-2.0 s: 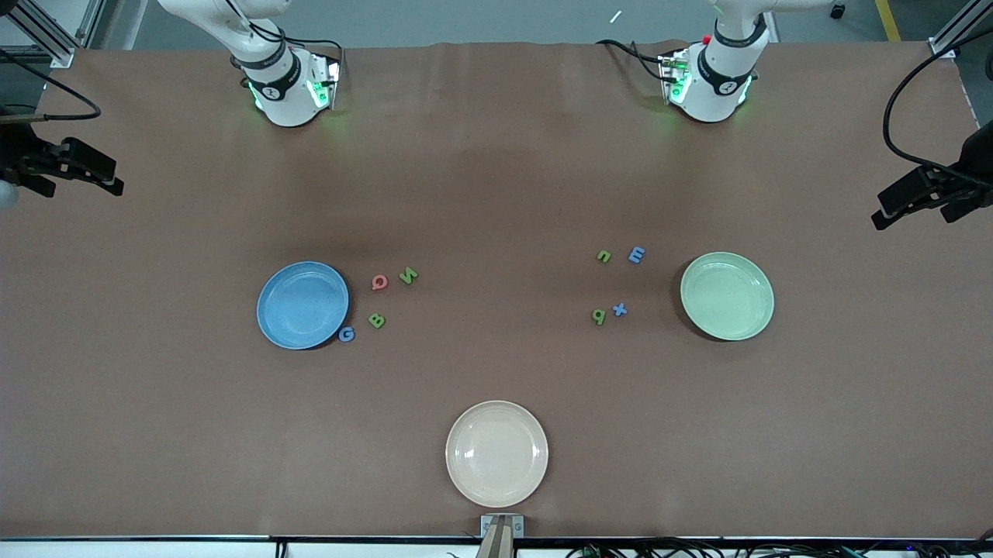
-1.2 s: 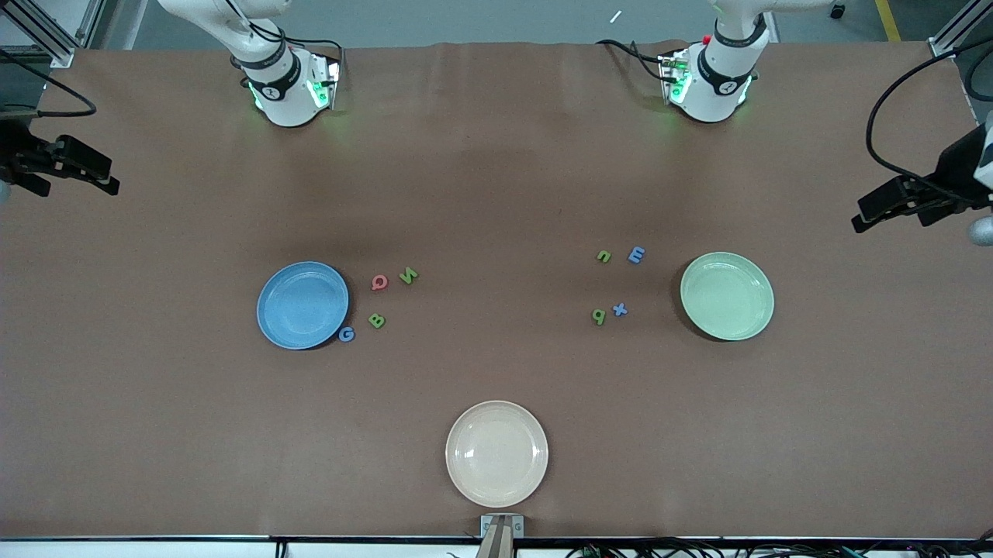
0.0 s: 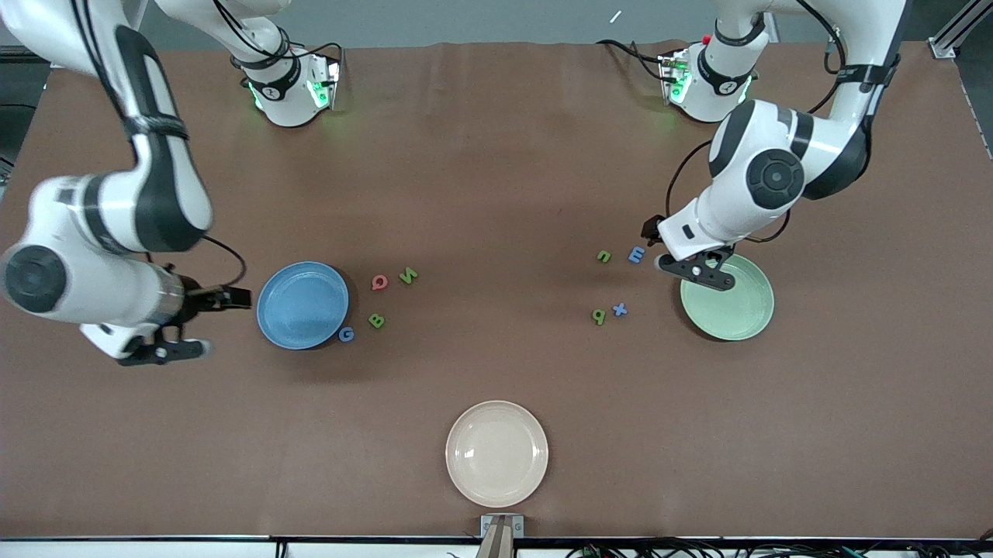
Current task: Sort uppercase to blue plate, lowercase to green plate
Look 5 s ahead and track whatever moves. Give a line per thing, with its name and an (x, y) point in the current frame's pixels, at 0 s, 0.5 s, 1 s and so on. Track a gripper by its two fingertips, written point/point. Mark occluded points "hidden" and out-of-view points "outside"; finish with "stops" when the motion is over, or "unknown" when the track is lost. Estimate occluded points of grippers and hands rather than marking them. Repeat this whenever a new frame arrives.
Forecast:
robot's left gripper: (650, 243)/(694, 257) (631, 240)/(671, 258) (623, 247)/(659, 264) (624, 249)/(648, 261) (625, 252)/(645, 263) (627, 253)/(643, 261) (630, 255)/(641, 261) (633, 258)/(643, 263) (681, 263)/(693, 267) (737, 273)/(748, 277) (743, 283)/(754, 287)
robot's right gripper: (201, 311)/(250, 305) (272, 340)/(317, 329) (306, 349)/(348, 337) (315, 353)/(356, 341) (324, 354)/(356, 343) (329, 349)/(360, 338) (335, 345)/(365, 334) (336, 346)/(365, 333) (336, 347)/(364, 333) (336, 345)/(361, 331) (341, 344)/(356, 336)

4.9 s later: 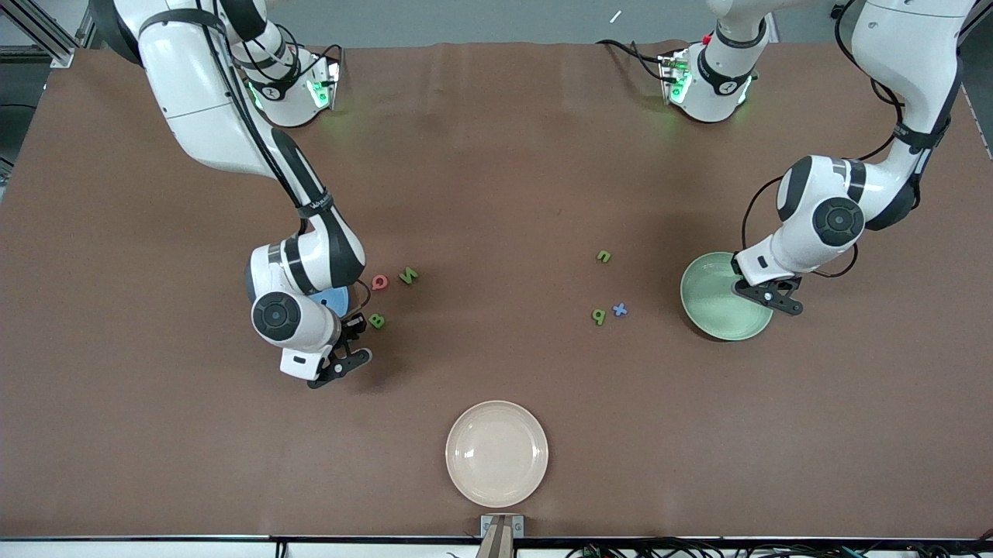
robot's left gripper: (743, 280)/(755, 285) (741, 285)/(753, 290) (735, 286)/(769, 299) (702, 298)/(745, 307) (657, 318)/(698, 310) (627, 331)/(664, 318) (611, 318)/(644, 309) (611, 315)/(640, 308) (613, 313)/(631, 309) (616, 313)/(627, 310) (649, 306)/(660, 303)
robot's right gripper: (340, 345)/(356, 335) (343, 344)/(355, 337) (346, 353)/(360, 346) (326, 333)/(340, 326) (284, 317)/(298, 311) (292, 317)/(306, 312) (269, 314)/(307, 299) (294, 312)/(338, 312) (356, 313)/(398, 326) (321, 329)/(358, 349) (356, 318)/(387, 341)

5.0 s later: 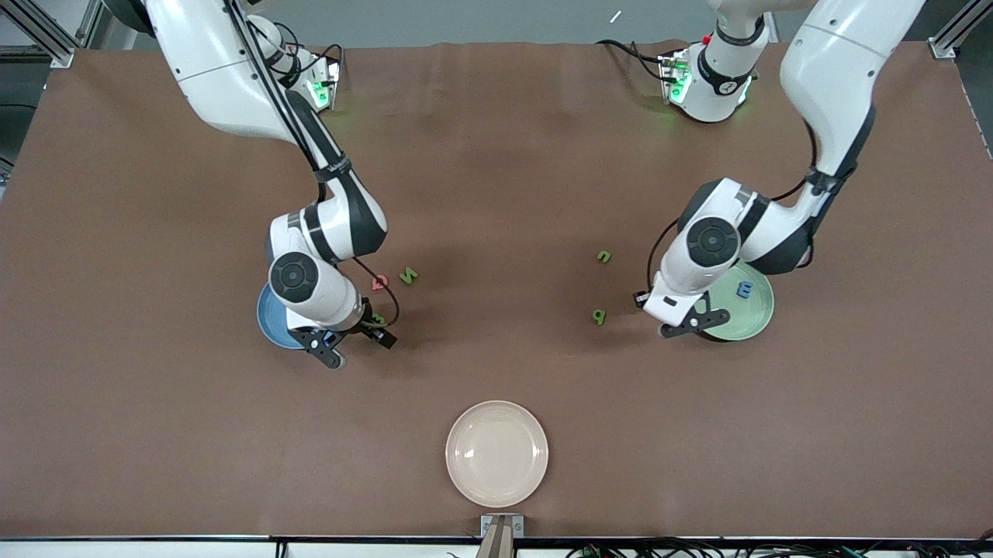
green letter B: (377, 321) hidden hidden hidden hidden hidden hidden hidden hidden hidden (324, 304)
robot's left gripper: (654, 305)/(665, 302) (707, 290)/(719, 288) (728, 281)/(739, 281) (729, 276)/(741, 276) (719, 282)/(747, 281) (678, 283)/(720, 284) (617, 261)/(659, 267) (589, 254)/(628, 253) (588, 256)/(619, 251) (590, 255)/(614, 251) (596, 258)/(609, 256)
robot's right gripper: (360, 316)/(390, 339) (369, 306)/(399, 330) (367, 307)/(394, 330) (367, 311)/(391, 332) (373, 317)/(387, 330) (372, 311)/(383, 321) (332, 304)/(345, 313) (322, 296)/(334, 306) (317, 295)/(329, 304) (298, 284)/(328, 311) (340, 280)/(362, 313)

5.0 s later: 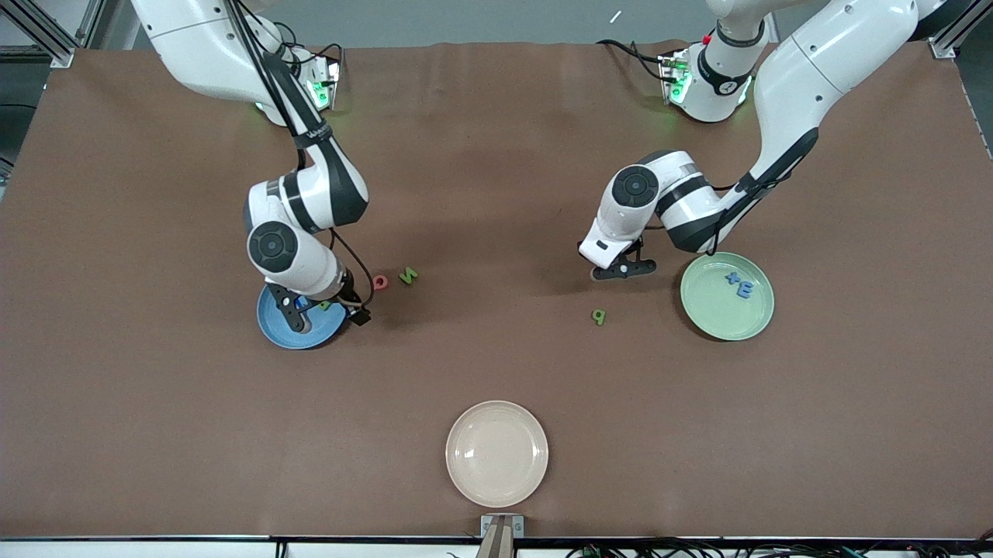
red letter Q: (379, 282) (379, 282) (379, 282) hidden hidden hidden hidden hidden hidden (316, 284) (316, 284)
robot's left gripper: (596, 259)/(610, 257) (605, 268)/(619, 267) (657, 295)/(672, 294) (699, 298)/(714, 297) (708, 284)/(722, 284) (713, 275)/(727, 275) (709, 275)/(732, 276) (701, 293)/(742, 293) (646, 309)/(690, 310) (597, 303)/(638, 308) (587, 306)/(624, 311)
robot's right gripper: (344, 279)/(365, 313) (360, 275)/(378, 308) (363, 275)/(379, 305) (375, 271)/(389, 298) (379, 278)/(386, 291) (379, 275)/(385, 287) (346, 282)/(354, 295) (308, 283)/(318, 294) (309, 279)/(320, 292) (301, 265)/(328, 296) (379, 252)/(404, 283)

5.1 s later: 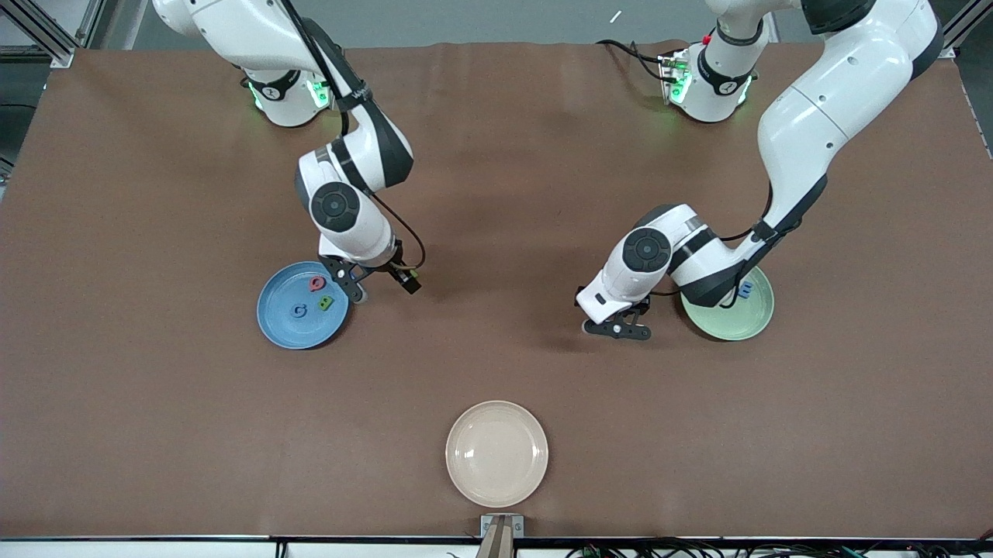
robot's left gripper: (587, 308)/(623, 313) (588, 310)/(613, 314) (592, 314)/(610, 316) (593, 315)/(605, 316) (600, 321)/(612, 322) (648, 313)/(661, 314) (695, 297)/(708, 299) (716, 297)/(729, 299) (729, 300)/(742, 303) (723, 302)/(750, 307) (723, 303)/(764, 311)
robot's right gripper: (387, 253)/(413, 283) (398, 264)/(425, 290) (398, 267)/(421, 287) (408, 274)/(418, 283) (384, 272)/(395, 281) (297, 287)/(309, 294) (278, 292)/(290, 298) (281, 293)/(294, 299) (284, 292)/(296, 298) (274, 284)/(301, 298) (215, 282)/(259, 294)

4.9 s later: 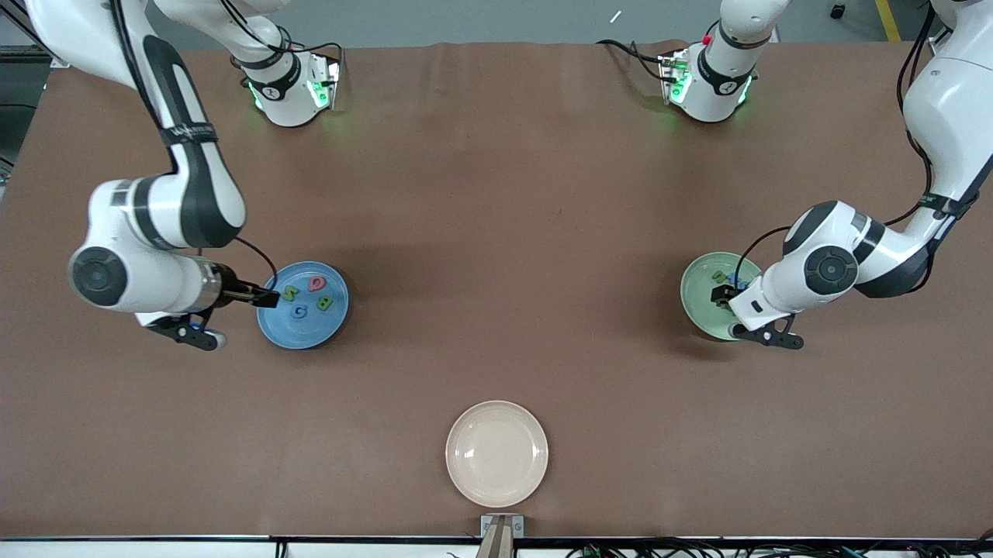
robot's left gripper: (721, 303)/(763, 311) (725, 300)/(766, 307) (709, 293)/(749, 300) (708, 292)/(750, 299) (750, 292)/(798, 297) (833, 236)/(891, 241) (860, 197)/(920, 200) (882, 170)/(951, 171) (866, 188)/(931, 187) (846, 209)/(908, 209) (858, 223)/(921, 223)
robot's right gripper: (234, 282)/(276, 296) (132, 279)/(182, 284) (76, 266)/(134, 270) (54, 266)/(115, 271) (63, 269)/(127, 271) (65, 261)/(125, 264) (49, 228)/(110, 234) (28, 222)/(90, 228) (19, 214)/(82, 218) (28, 184)/(90, 187) (30, 173)/(92, 175)

